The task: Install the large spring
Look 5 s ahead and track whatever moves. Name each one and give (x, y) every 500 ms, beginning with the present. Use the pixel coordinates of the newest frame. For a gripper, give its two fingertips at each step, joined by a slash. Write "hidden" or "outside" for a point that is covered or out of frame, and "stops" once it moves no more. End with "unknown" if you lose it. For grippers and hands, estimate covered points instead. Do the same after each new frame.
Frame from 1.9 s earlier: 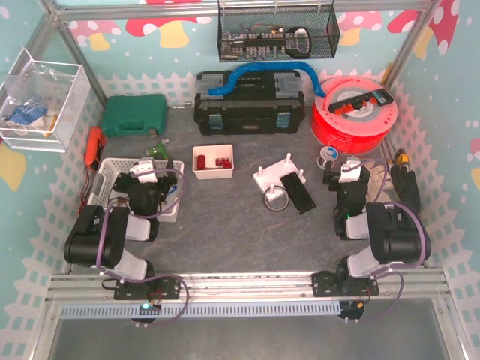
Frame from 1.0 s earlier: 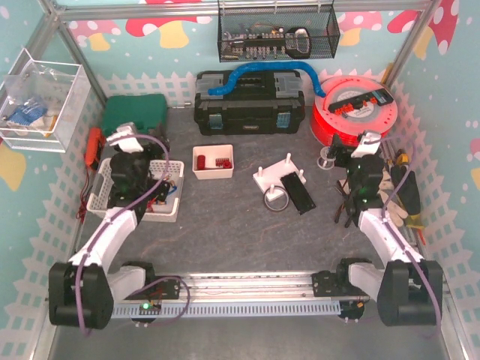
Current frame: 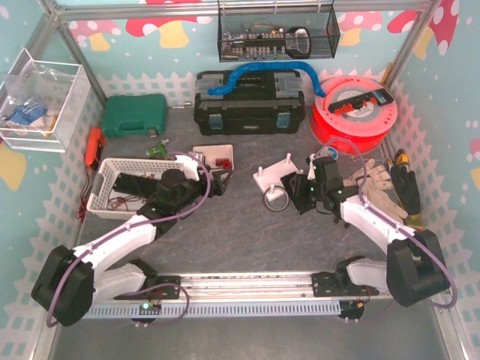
brown tape ring: (276, 199) (276, 199) (276, 199) (276, 199) (274, 196) (277, 180) (325, 184) (351, 193) (356, 198) hidden hidden
robot's left gripper: (210, 167)/(231, 171) (211, 173)/(235, 180) (201, 170)/(226, 177) (201, 170)/(226, 177) (202, 170)/(227, 177) (202, 170)/(227, 177) (205, 170)/(230, 179) (206, 170)/(230, 180) (206, 170)/(231, 180) (217, 174)/(239, 187) (217, 174)/(238, 187)
robot's right gripper: (291, 181)/(303, 182) (281, 203)/(291, 207) (281, 206)/(289, 211) (281, 204)/(288, 209) (281, 202)/(284, 204) (286, 187)/(288, 188) (336, 189)/(338, 192) (361, 208)/(362, 211) (359, 202)/(367, 218) (329, 177)/(349, 188) (295, 186)/(320, 186)

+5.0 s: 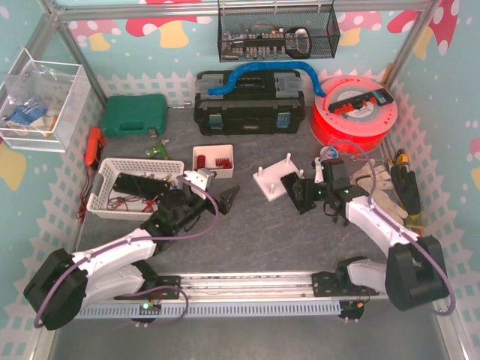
black rectangular bar: (298, 193) (298, 193) (298, 193) (298, 189) (309, 206) (313, 217) stops
robot's left gripper: (217, 174)/(238, 187) (216, 174)/(238, 187) (216, 174)/(238, 187) (216, 173)/(238, 187) (215, 173)/(237, 186) (215, 173)/(237, 186) (207, 171)/(232, 180) (201, 145)/(216, 144) (217, 153)/(227, 153) (210, 157)/(220, 157) (201, 156)/(211, 157)
robot's right gripper: (294, 186)/(319, 186) (286, 191)/(310, 186) (286, 192)/(306, 187) (286, 188)/(301, 184) (302, 197)/(317, 203) (307, 209)/(322, 218) (302, 186)/(325, 197) (287, 161)/(311, 164) stops

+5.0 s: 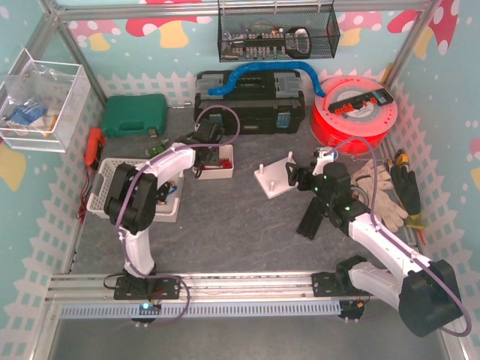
large red spring: hidden hidden hidden hidden hidden (231, 175) (239, 188) (243, 188) (256, 174) (269, 160) hidden
robot's left gripper: (201, 157)/(211, 157) (200, 161)/(209, 161) (201, 162)/(211, 162) (203, 162)/(211, 162) (205, 137)/(213, 137) (231, 179)/(238, 184) (238, 188)/(244, 195) (241, 190)/(247, 197) (241, 190)/(247, 197) (221, 173)/(246, 189) (214, 171)/(241, 185)
robot's right gripper: (287, 164)/(310, 164) (288, 164)/(311, 164) (288, 163)/(311, 164) (288, 163)/(312, 163) (282, 164)/(304, 163) (270, 165)/(287, 159) (247, 190)/(257, 182) (240, 195)/(248, 189) (240, 193)/(244, 190) (265, 161)/(272, 158) (295, 146)/(303, 146)

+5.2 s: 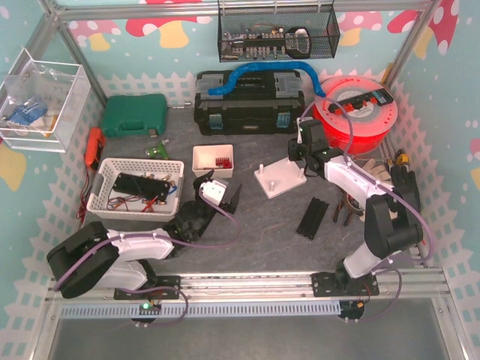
robot's left gripper: (215, 171)/(241, 185) (215, 171)/(242, 185) (216, 171)/(242, 185) (215, 170)/(241, 184) (200, 146)/(225, 148) (215, 165)/(225, 166) (219, 155)/(228, 157) (219, 157)/(228, 159) (219, 162)/(227, 163) (216, 160)/(222, 161) (218, 153)/(226, 155)
robot's right gripper: (292, 145)/(300, 144) (288, 148)/(296, 147) (287, 154)/(295, 153) (284, 150)/(301, 148) (273, 167)/(298, 163) (277, 173)/(302, 167) stops

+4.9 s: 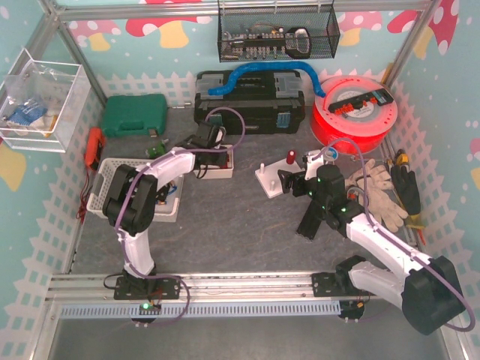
robot's left gripper: (217, 155)/(225, 156) (218, 155)/(227, 157) (220, 162)/(229, 164) (219, 159)/(226, 160) (228, 146)/(236, 148) (255, 149)/(262, 152) (261, 154)/(268, 157) (263, 153)/(270, 156) (262, 153)/(269, 156) (263, 153)/(270, 156) (259, 159)/(266, 163)
robot's right gripper: (279, 171)/(304, 166) (280, 170)/(306, 165) (280, 170)/(306, 165) (280, 170)/(306, 165) (278, 174)/(302, 170) (285, 172)/(312, 170) (290, 172)/(317, 171) stops

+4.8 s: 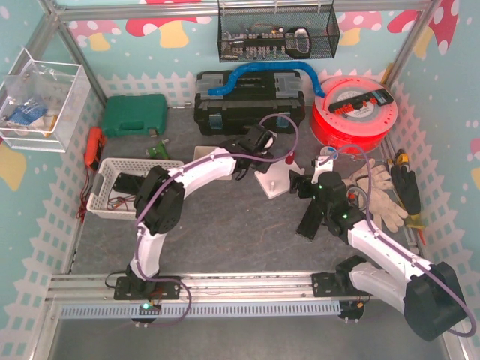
robot's left gripper: (260, 158)/(267, 161) (258, 163)/(268, 168) (255, 155)/(270, 161) (217, 145)/(231, 147) (213, 149)/(224, 153) (220, 142)/(225, 154) (223, 150)/(225, 161) (222, 152)/(223, 162) (223, 155)/(224, 164) stops

